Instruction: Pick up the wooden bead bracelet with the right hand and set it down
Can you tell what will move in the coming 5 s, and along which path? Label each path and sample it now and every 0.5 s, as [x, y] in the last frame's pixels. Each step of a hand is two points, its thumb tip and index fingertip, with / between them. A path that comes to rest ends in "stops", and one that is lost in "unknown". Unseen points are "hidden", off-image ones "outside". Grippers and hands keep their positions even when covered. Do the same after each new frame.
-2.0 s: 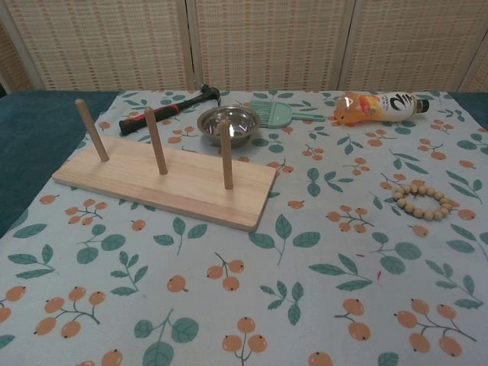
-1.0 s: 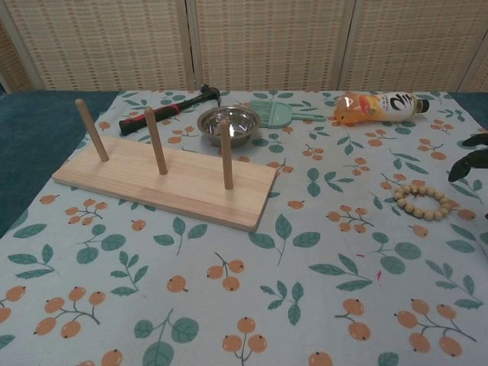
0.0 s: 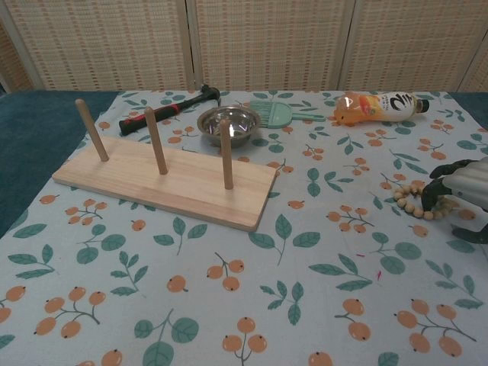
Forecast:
wooden bead bracelet: [422, 202] [434, 210] [431, 204] [418, 182] [433, 137] [446, 140] [409, 150] [392, 173] [403, 164] [416, 169] [433, 163]
right robot hand: [453, 232]/[427, 210] [450, 230]/[443, 220] [438, 217]/[433, 208] [424, 169]/[422, 167] [441, 121]/[444, 128] [448, 107]/[434, 127] [451, 102]/[384, 124] [419, 127]/[393, 158] [427, 135]/[406, 150] [441, 119]/[418, 156] [447, 131]/[436, 151]

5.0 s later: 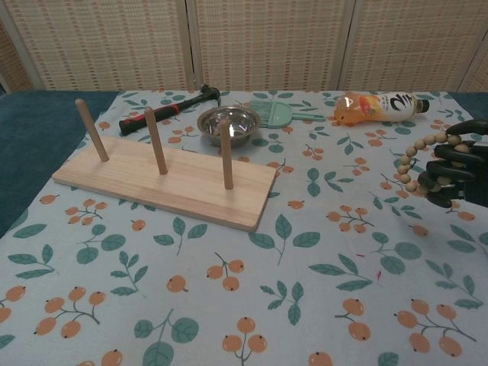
wooden bead bracelet: [433, 163] [434, 160] [429, 166] [419, 172] [409, 176] [418, 173] [425, 171] [424, 175] [423, 176] [433, 168] [435, 169]
right robot hand: [447, 131]/[436, 151] [426, 145]/[448, 169] [410, 159]/[445, 185] [451, 116]/[437, 194] [429, 146]/[435, 184] [437, 153]/[451, 181] [444, 154]/[461, 179] [446, 146]/[452, 184] [445, 139]/[441, 186] [446, 153]/[452, 179] [450, 161]/[432, 172]

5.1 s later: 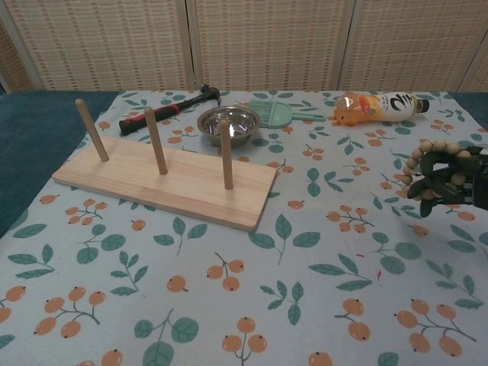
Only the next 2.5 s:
wooden bead bracelet: [435, 169] [425, 157] [439, 163] [438, 171] [413, 183] [403, 194]
right robot hand: [451, 162]/[426, 171] [462, 126]/[396, 148] [457, 157]/[430, 155] [442, 171]/[431, 173] [419, 202]/[404, 183] [415, 236]/[390, 170]

